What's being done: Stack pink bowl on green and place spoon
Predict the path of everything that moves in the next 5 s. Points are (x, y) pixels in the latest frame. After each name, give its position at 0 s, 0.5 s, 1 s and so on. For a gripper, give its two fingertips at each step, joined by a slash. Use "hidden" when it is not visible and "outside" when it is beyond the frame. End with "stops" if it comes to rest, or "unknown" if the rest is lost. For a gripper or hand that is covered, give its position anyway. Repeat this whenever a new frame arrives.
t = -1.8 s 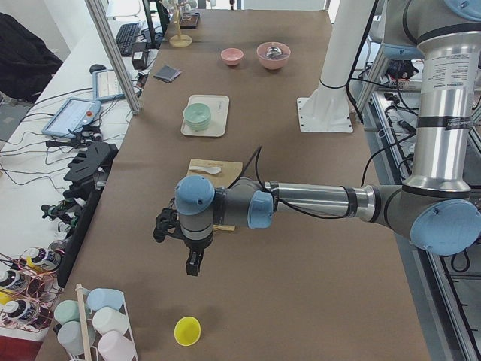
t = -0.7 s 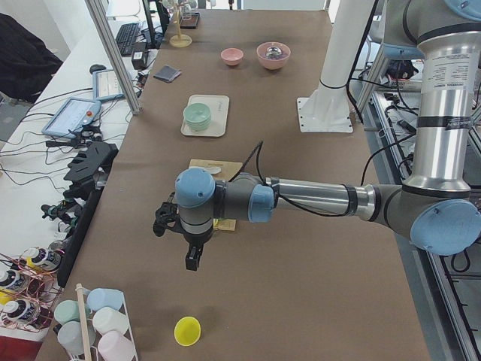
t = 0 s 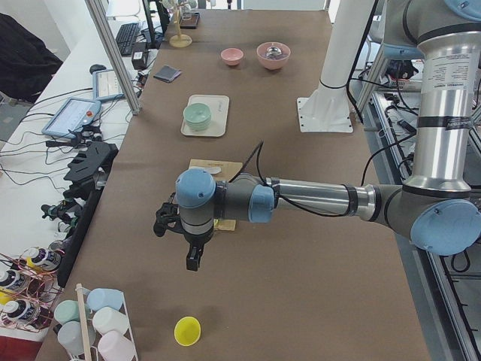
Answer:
robot's left gripper: (196, 265)/(204, 237) (195, 265)/(203, 237) (194, 265)/(203, 237) (194, 265)/(203, 237) (194, 265)/(203, 237) (194, 265)/(202, 237) (194, 265)/(203, 237) (195, 265)/(203, 237) (194, 264)/(203, 237) (191, 257)/(200, 230) (184, 246)/(192, 220)
robot's right gripper: (230, 8)/(232, 2) (230, 8)/(231, 2) (230, 8)/(231, 2) (229, 8)/(231, 2) (229, 8)/(231, 2) (229, 8)/(231, 2) (229, 8)/(230, 2) (229, 7)/(230, 1) (229, 8)/(230, 2) (225, 11)/(226, 6) (215, 16)/(216, 11)

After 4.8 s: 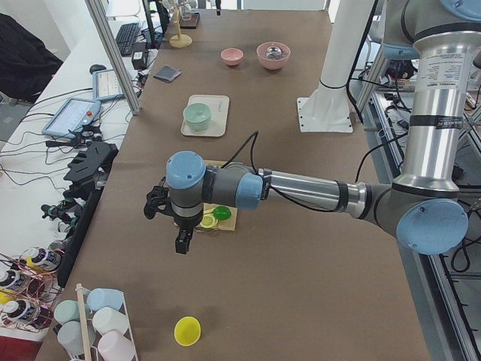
small pink bowl: (232, 56) (232, 56) (232, 56) (232, 56) (232, 56) (232, 56) (232, 56) (228, 54) (222, 51) (216, 49) (212, 47)
robot's left gripper: (185, 249)/(194, 223) (182, 242)/(191, 216) (180, 237)/(190, 212) (183, 232)/(193, 208) (185, 228)/(196, 204) (185, 227)/(196, 204) (185, 227)/(196, 204) (183, 226)/(194, 203) (175, 196)/(185, 176) (187, 168)/(194, 153) (194, 172)/(200, 157)
robot's right gripper: (220, 14)/(221, 9) (209, 19)/(211, 14) (209, 34)/(212, 30) (225, 43)/(227, 40) (233, 49)/(234, 45) (235, 50)/(236, 46) (234, 53)/(235, 49) (235, 51)/(235, 51) (227, 47)/(227, 47) (219, 43)/(220, 43) (214, 41)/(214, 41)

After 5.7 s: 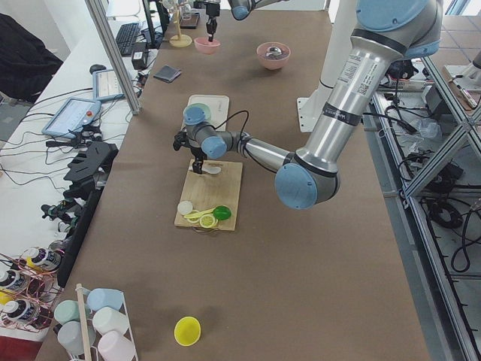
small pink bowl: (207, 45) (207, 45) (207, 45) (207, 45) (207, 45) (207, 45) (205, 45) (202, 44) (200, 44) (198, 53) (196, 72)
white spoon: (206, 169) (206, 169) (206, 169) (206, 169) (206, 169) (206, 169) (204, 166) (201, 160) (198, 153) (196, 150) (195, 150)
robot's left gripper: (200, 173)/(205, 160) (199, 174)/(204, 162) (199, 173)/(203, 163) (199, 172)/(202, 163) (198, 173)/(201, 164) (198, 173)/(202, 165) (199, 172)/(202, 167) (200, 168)/(201, 165) (193, 156)/(194, 153) (188, 151)/(189, 148) (187, 151)/(187, 148)
robot's right gripper: (211, 41)/(211, 41) (211, 41)/(211, 41) (211, 41)/(211, 41) (211, 41)/(211, 41) (211, 41)/(211, 41) (211, 41)/(211, 41) (211, 42)/(211, 41) (211, 41)/(211, 41) (206, 39)/(206, 39) (200, 49)/(200, 49) (199, 68)/(199, 68)

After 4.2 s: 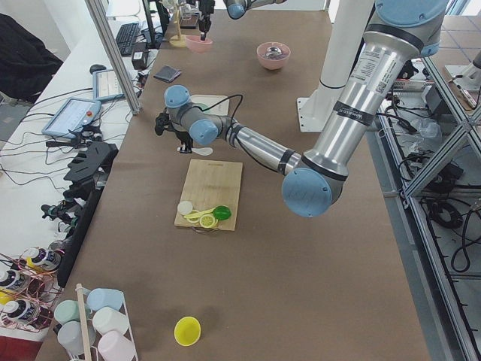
small pink bowl: (198, 44) (197, 62) (195, 81) (195, 95) (197, 100) (198, 102) (198, 105) (197, 110) stops
white spoon: (197, 150) (196, 150) (195, 150) (194, 151) (194, 151) (194, 152) (194, 152) (194, 152) (191, 143) (189, 125) (193, 111)
robot's left gripper: (190, 153)/(191, 149) (187, 151)/(188, 148) (186, 151)/(187, 148) (186, 152)/(187, 149) (186, 153)/(187, 149) (187, 153)/(188, 150) (187, 154)/(187, 151) (186, 154)/(187, 151) (185, 147)/(186, 144) (180, 125)/(181, 122) (187, 113)/(188, 110)
robot's right gripper: (203, 40)/(203, 40) (199, 59)/(199, 58) (197, 77)/(197, 77) (198, 91)/(198, 91) (201, 95)/(201, 95) (202, 97)/(202, 97) (202, 99)/(202, 99) (201, 99)/(202, 98) (199, 96)/(203, 93) (194, 87)/(199, 84) (196, 71)/(200, 69)

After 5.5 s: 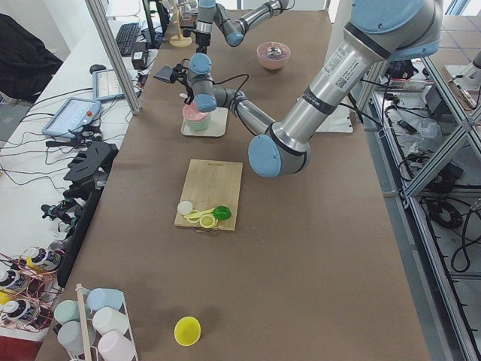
white spoon: (196, 98) (194, 96) (192, 98) hidden hidden hidden hidden (191, 112) stops
robot's left gripper: (190, 101)/(191, 99) (188, 100)/(189, 97) (185, 100)/(186, 98) (183, 103)/(188, 95) (176, 108)/(184, 93) (174, 127)/(181, 110) (171, 169)/(176, 148) (177, 228)/(183, 204) (184, 250)/(188, 224) (194, 269)/(197, 242) (192, 263)/(195, 236)
robot's right gripper: (198, 68)/(201, 66) (198, 69)/(201, 66) (198, 69)/(201, 66) (198, 69)/(201, 66) (195, 62)/(199, 59) (202, 40)/(204, 35) (218, 25)/(219, 18) (229, 17)/(229, 10) (239, 16)/(239, 9) (237, 11)/(237, 5) (236, 9)/(237, 4)

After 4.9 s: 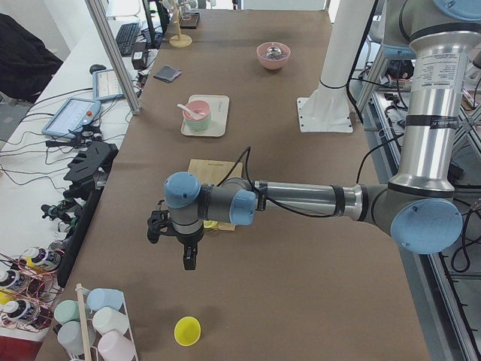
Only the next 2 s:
robot's left gripper: (193, 267)/(196, 240) (192, 253)/(195, 226) (193, 254)/(196, 227) stops

